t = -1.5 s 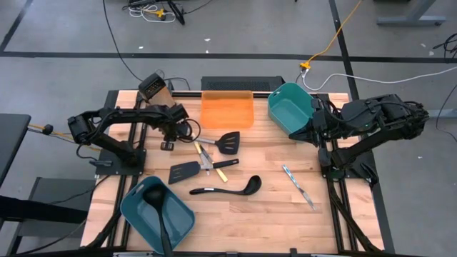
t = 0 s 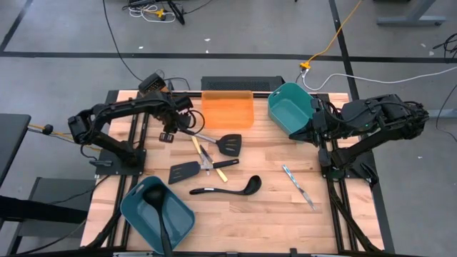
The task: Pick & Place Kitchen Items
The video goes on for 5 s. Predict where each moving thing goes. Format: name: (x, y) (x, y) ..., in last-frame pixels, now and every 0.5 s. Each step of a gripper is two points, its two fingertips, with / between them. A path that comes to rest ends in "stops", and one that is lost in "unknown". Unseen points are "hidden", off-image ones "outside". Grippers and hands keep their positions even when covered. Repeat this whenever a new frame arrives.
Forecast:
black slotted spatula with metal shaft: (212, 140) (214, 138) (225, 129) (230, 127) (237, 114) (242, 103) (243, 99) stops
robot's left gripper: (176, 127)/(175, 130) (177, 124)/(176, 128) (186, 116)/(185, 120) (189, 114)/(188, 118) (197, 110)/(196, 114) (202, 105)/(202, 109) stops
robot's right gripper: (290, 138)/(290, 137) (290, 139)/(290, 139) (290, 139)/(290, 139) (290, 139)/(290, 139) (290, 138)/(290, 138) (287, 125)/(287, 124) (275, 117)/(275, 117) (258, 112)/(258, 111) (252, 106)/(252, 106) (251, 106)/(251, 105) (245, 113)/(246, 109)

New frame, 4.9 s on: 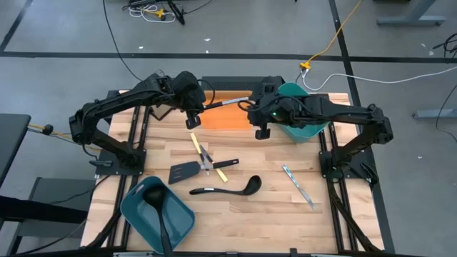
robot's right gripper: (248, 110)/(248, 107) (240, 115)/(241, 105) (238, 114)/(239, 99) (235, 107)/(235, 94) (234, 104)/(234, 91) (234, 103)/(234, 92) (235, 102)/(234, 94) (235, 100)/(234, 95) stops

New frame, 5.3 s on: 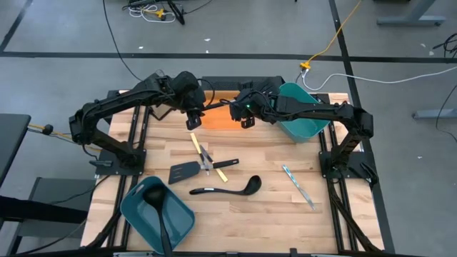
black slotted spatula with metal shaft: (243, 99) (243, 99) (244, 99) (248, 97) (259, 91) (269, 84) (278, 79) (283, 77) (285, 78) (286, 82) (286, 92)
robot's left gripper: (202, 108)/(204, 115) (195, 110)/(198, 118) (193, 107)/(196, 114) (194, 104)/(196, 111) (195, 104)/(197, 111) (195, 105)/(197, 111) (194, 105)/(195, 107) (190, 103)/(190, 103) (184, 100)/(184, 100) stops
robot's right gripper: (235, 101)/(235, 98) (235, 103)/(235, 100) (236, 102)/(236, 100) (243, 99)/(243, 96) (255, 91)/(255, 88) (266, 86)/(267, 83) (276, 83)/(277, 80) (281, 81)/(283, 78) (282, 82)/(284, 79) (283, 85)/(285, 83) (284, 96)/(286, 94)

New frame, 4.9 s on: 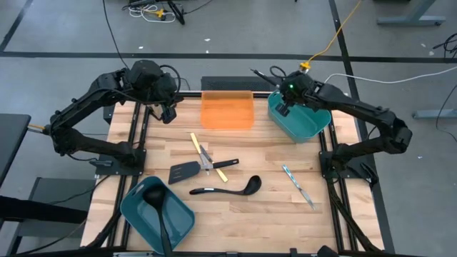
black slotted spatula with metal shaft: (286, 91) (287, 97) (289, 103) (290, 106) (289, 104) (290, 103) (291, 106) (290, 111) (288, 116) stops
robot's right gripper: (284, 95)/(286, 93) (285, 103)/(286, 101) (287, 108)/(289, 106) (287, 109)/(288, 107) (286, 105)/(287, 103) (284, 104)/(285, 102) (286, 105)/(288, 104) (286, 111)/(287, 109) (285, 111)/(288, 108) (283, 112)/(289, 106) (285, 101)/(292, 95)

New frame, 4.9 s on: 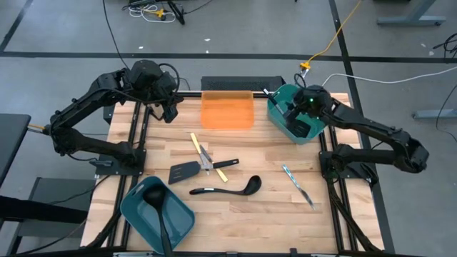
robot's right gripper: (285, 102)/(291, 97) (285, 101)/(290, 96) (282, 106)/(284, 104) (282, 113)/(282, 112) (281, 133)/(281, 133) (281, 149)/(281, 149) (286, 164)/(286, 164) (290, 174)/(290, 174) (290, 177)/(290, 177) stops

